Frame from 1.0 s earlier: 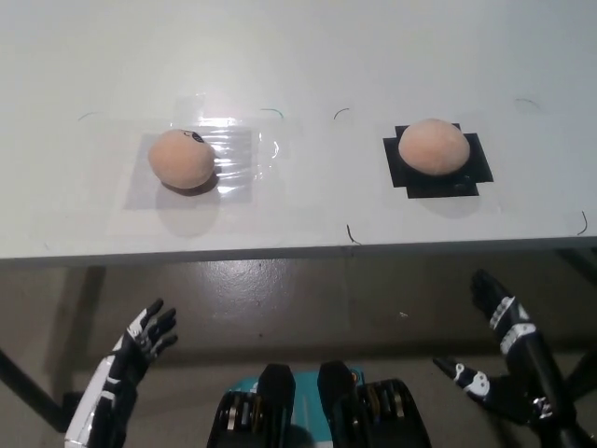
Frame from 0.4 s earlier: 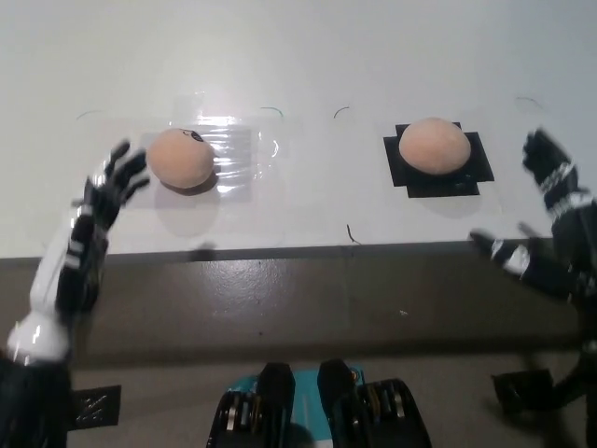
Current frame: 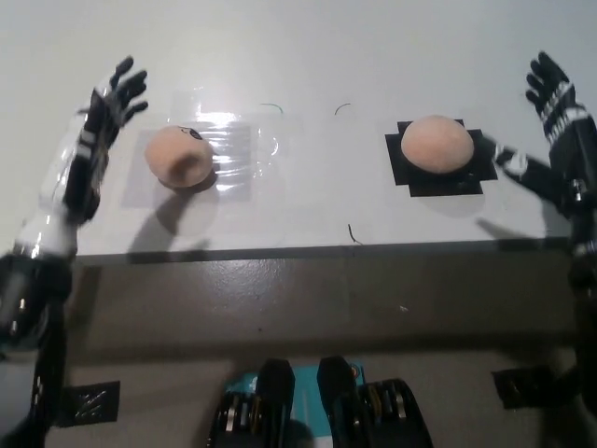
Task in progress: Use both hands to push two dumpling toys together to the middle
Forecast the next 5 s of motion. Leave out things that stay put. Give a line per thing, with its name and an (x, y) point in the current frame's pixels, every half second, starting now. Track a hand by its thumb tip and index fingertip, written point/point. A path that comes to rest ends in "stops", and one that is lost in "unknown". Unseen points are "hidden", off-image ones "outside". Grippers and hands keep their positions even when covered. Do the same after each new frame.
peach plush dumpling toy: (179, 156) (179, 156) (179, 156) (179, 156) (178, 155) (182, 159) (215, 174) (261, 189) (265, 188) (276, 187) (289, 186)
peach plush dumpling toy: (437, 144) (437, 144) (437, 144) (437, 144) (413, 142) (389, 144) (358, 158) (317, 176) (322, 175) (337, 176) (350, 177)
left robot hand: (97, 95)/(131, 59) (136, 71)/(157, 34) (173, 72)/(170, 72) (189, 85)/(176, 81) (194, 92)/(182, 87) (187, 109)/(181, 104) (206, 127)/(209, 121) (252, 141)/(256, 132) (256, 140)/(261, 129) (270, 138)/(272, 125) (280, 129)/(278, 118)
right robot hand: (479, 137)/(542, 53) (463, 79)/(521, 17) (447, 80)/(499, 35) (424, 96)/(474, 55) (384, 125)/(432, 81) (370, 146)/(415, 103) (340, 161)/(385, 116) (295, 172)/(339, 127) (301, 166)/(344, 125) (326, 164)/(371, 122) (363, 165)/(412, 118)

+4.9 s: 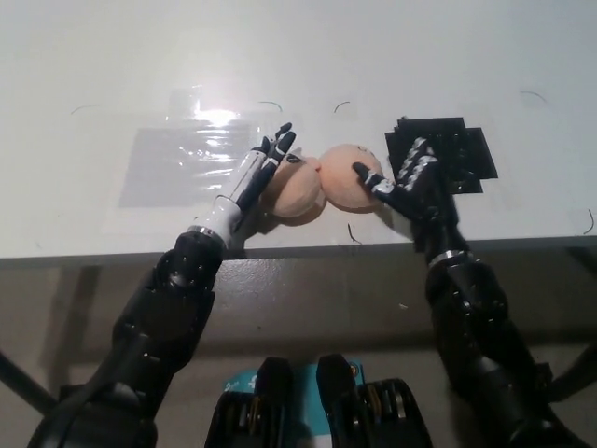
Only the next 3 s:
left robot hand: (293, 133)/(289, 124) (230, 110)/(232, 95) (182, 195)/(195, 149) (149, 339)/(176, 264) (135, 377)/(165, 318) (119, 393)/(144, 344) (118, 395)/(141, 347)
right robot hand: (354, 165)/(403, 119) (398, 162)/(448, 112) (430, 209)/(481, 142) (460, 334)/(507, 250) (470, 377)/(515, 298) (481, 390)/(526, 321) (479, 388)/(524, 320)

